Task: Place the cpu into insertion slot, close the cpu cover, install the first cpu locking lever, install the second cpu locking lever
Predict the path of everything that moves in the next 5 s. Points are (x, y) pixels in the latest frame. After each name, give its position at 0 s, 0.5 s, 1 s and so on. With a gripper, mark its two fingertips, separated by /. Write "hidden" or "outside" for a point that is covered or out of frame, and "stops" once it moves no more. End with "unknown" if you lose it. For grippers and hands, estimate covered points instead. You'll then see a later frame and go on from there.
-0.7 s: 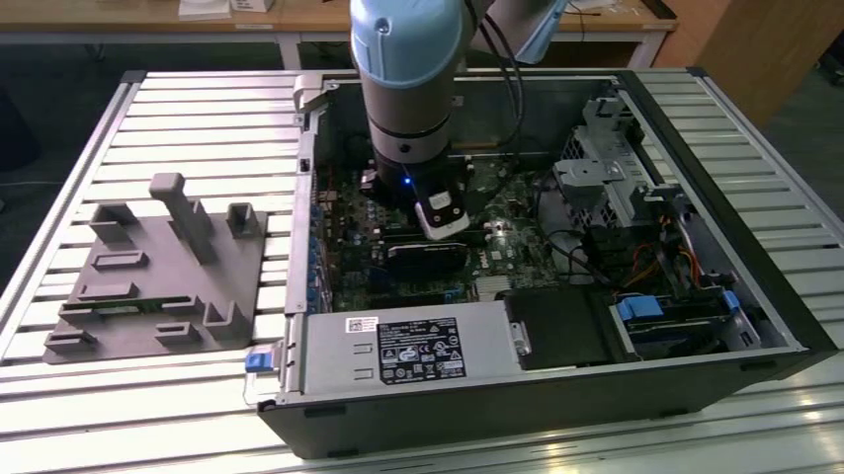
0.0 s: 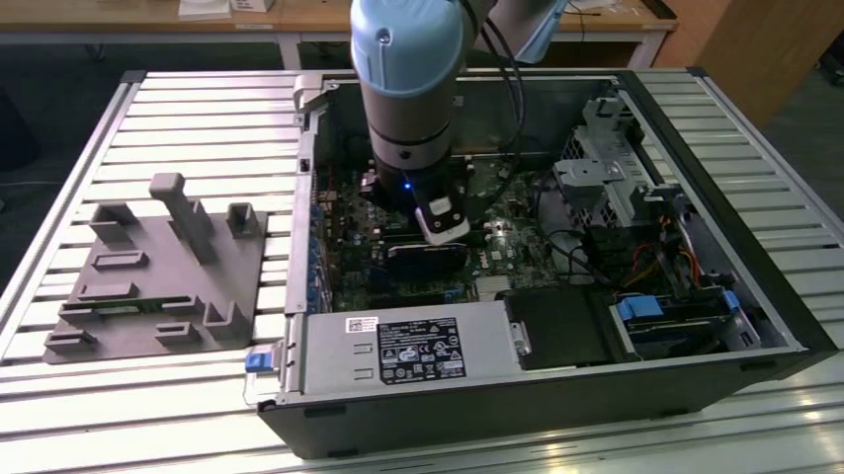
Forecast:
gripper: (417, 229)/(417, 229) (417, 228)/(416, 228) (415, 228)/(415, 228) (413, 228)/(412, 228) (410, 230)/(410, 230) (410, 226)/(410, 226) (411, 218)/(410, 218) (415, 220)/(415, 220) (426, 220)/(426, 220) (432, 215)/(432, 215) (434, 213)/(434, 213)

